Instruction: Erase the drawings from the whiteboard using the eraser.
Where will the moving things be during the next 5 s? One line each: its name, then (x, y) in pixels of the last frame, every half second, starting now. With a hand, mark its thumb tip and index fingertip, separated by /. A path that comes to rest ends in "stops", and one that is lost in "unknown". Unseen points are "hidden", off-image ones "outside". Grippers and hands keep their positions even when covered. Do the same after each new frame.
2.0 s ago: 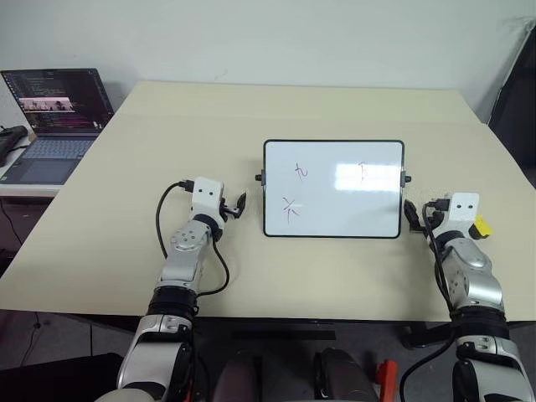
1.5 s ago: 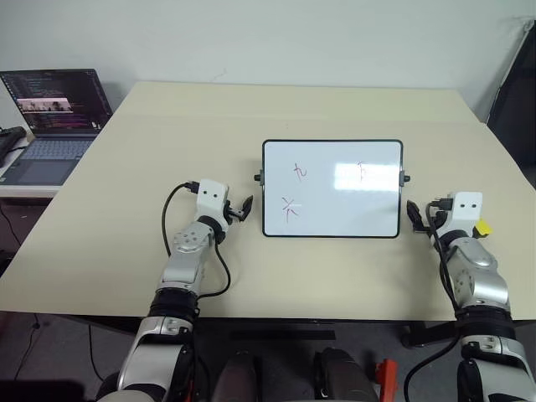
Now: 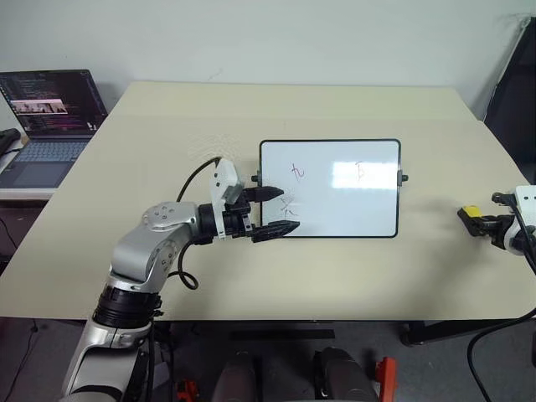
yellow and black eraser: (472, 220) (432, 156) (267, 199) (275, 209) (289, 189) (291, 222) (309, 192) (370, 197) (424, 195) (425, 178) (346, 158)
left robot hand: (300, 223)/(284, 192) (287, 215)/(271, 182) (254, 240)/(234, 209) (244, 257)/(222, 230) (250, 255)/(229, 228) (252, 249)/(231, 223) (257, 239)/(236, 211) (254, 220)/(233, 189) (251, 204)/(231, 171) stops
right robot hand: (466, 220)/(481, 217) (430, 160)/(441, 152) (259, 208)/(271, 193) (270, 216)/(281, 201) (285, 196)/(295, 182) (290, 228)/(296, 215) (306, 199)/(315, 186) (364, 205)/(374, 191) (415, 203)/(428, 188) (419, 186)/(431, 173) (339, 166)/(351, 152)

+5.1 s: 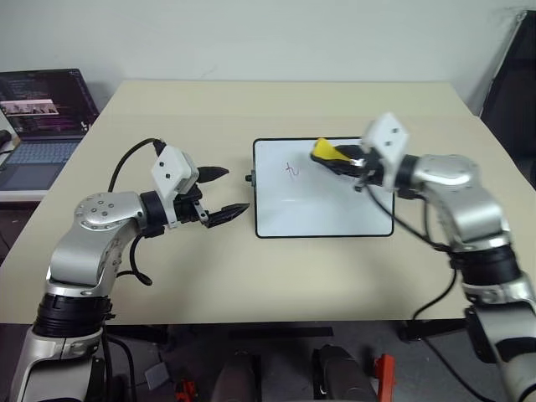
yellow and black eraser: (330, 154) (317, 152) (317, 150) (325, 172) (399, 169) (437, 182) (439, 183) (423, 181) (371, 160) (371, 162) (351, 196)
left robot hand: (250, 204)/(229, 171) (248, 205)/(228, 173) (247, 206)/(226, 174) (247, 206)/(225, 174) (240, 202)/(219, 169) (237, 197)/(216, 163) (238, 197)/(217, 164) (241, 198)/(220, 164) (248, 200)/(228, 167) stops
right robot hand: (323, 162)/(335, 147) (312, 159)/(323, 145) (313, 157)/(323, 144) (322, 179)/(332, 166) (393, 178)/(405, 164) (431, 191)/(443, 178) (433, 192)/(446, 179) (417, 190)/(430, 177) (364, 168)/(376, 156) (365, 169)/(377, 156) (345, 203)/(356, 190)

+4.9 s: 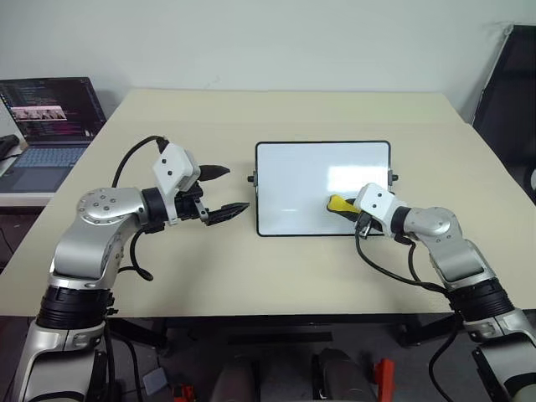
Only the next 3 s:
yellow and black eraser: (343, 206) (380, 157) (383, 187) (477, 206) (482, 222) (487, 223) (493, 226)
left robot hand: (250, 203)/(230, 170) (250, 203)/(231, 170) (257, 202)/(240, 168) (293, 214)/(279, 177) (297, 214)/(283, 177) (277, 198)/(256, 168) (237, 175)/(203, 164)
right robot hand: (338, 213)/(348, 199) (376, 165)/(388, 153) (379, 193)/(391, 182) (474, 209)/(488, 203) (476, 218)/(492, 217) (456, 200)/(487, 214) (423, 199)/(473, 197)

